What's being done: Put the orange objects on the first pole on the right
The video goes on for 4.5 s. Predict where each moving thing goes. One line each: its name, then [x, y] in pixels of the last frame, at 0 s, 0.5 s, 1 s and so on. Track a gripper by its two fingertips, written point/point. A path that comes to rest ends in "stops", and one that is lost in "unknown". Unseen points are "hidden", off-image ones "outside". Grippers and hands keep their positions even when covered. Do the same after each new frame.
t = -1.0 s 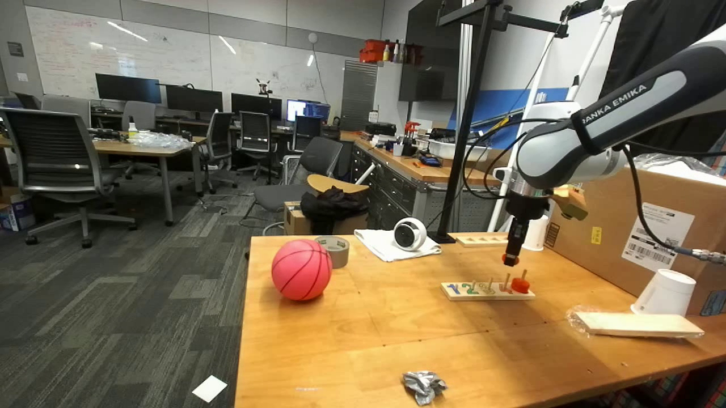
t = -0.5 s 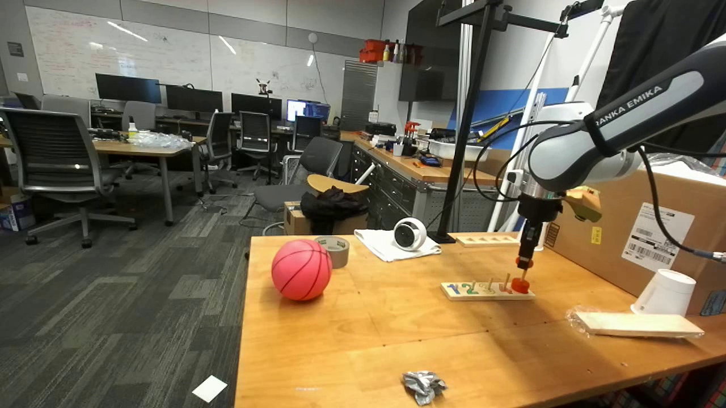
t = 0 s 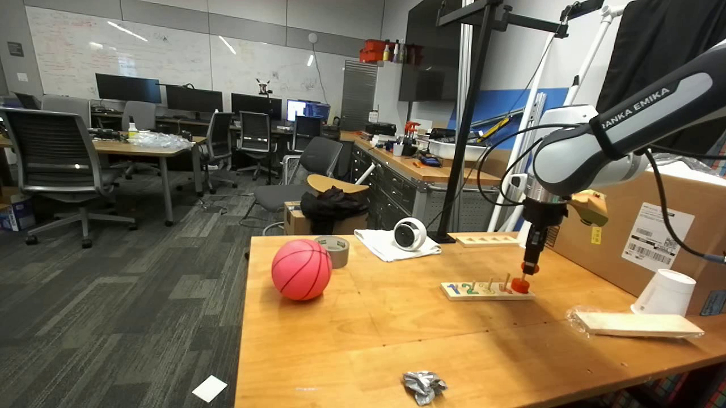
gripper: [531, 264]/[529, 272] [531, 267]/[529, 275] [531, 267]/[529, 275] [531, 267]/[529, 275] [529, 267]/[527, 275] [528, 266]/[526, 274] [527, 268]/[525, 276] [527, 266]/[524, 276] [521, 229]/[512, 245] unknown

